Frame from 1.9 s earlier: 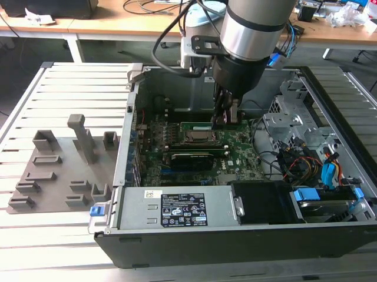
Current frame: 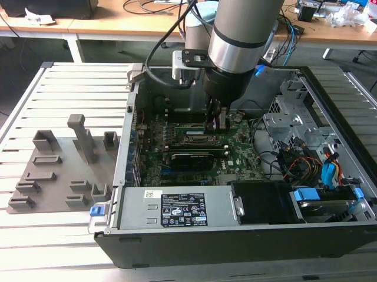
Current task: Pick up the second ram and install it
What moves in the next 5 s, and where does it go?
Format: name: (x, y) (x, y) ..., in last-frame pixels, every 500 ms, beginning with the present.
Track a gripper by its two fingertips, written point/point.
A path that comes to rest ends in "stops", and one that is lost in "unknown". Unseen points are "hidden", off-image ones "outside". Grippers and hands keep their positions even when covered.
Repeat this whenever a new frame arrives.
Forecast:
green RAM stick: (203, 132) (202, 133) (202, 135) (202, 136) (202, 138) (201, 140) (200, 141) (198, 140) (198, 142) stops
gripper: (207, 136)/(207, 137) (207, 138)/(207, 139) (206, 139)/(207, 141) (206, 140)/(206, 142) (206, 142)/(206, 144) (206, 143)/(206, 145) (205, 145)/(205, 146) (202, 143)/(202, 144) (201, 146)/(201, 147) stops

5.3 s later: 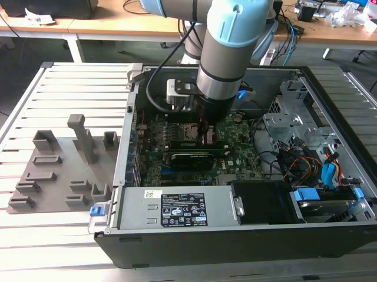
gripper: (199, 147)/(199, 148) (199, 148)/(199, 149) (199, 148)/(199, 149) (199, 149)/(199, 150) (199, 147)/(199, 151) (200, 140)/(200, 144) (200, 136)/(200, 136) (200, 136)/(200, 136) (207, 137)/(207, 137) (215, 142)/(215, 143) (221, 146)/(221, 146)

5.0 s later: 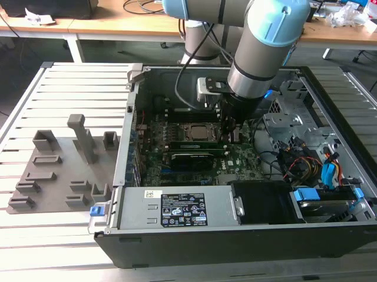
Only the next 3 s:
gripper: (221, 146)/(221, 146) (221, 146)/(221, 146) (216, 145)/(216, 145) (204, 145)/(204, 145) (191, 145)/(191, 145) (180, 146)/(180, 146) (178, 148)/(178, 148)

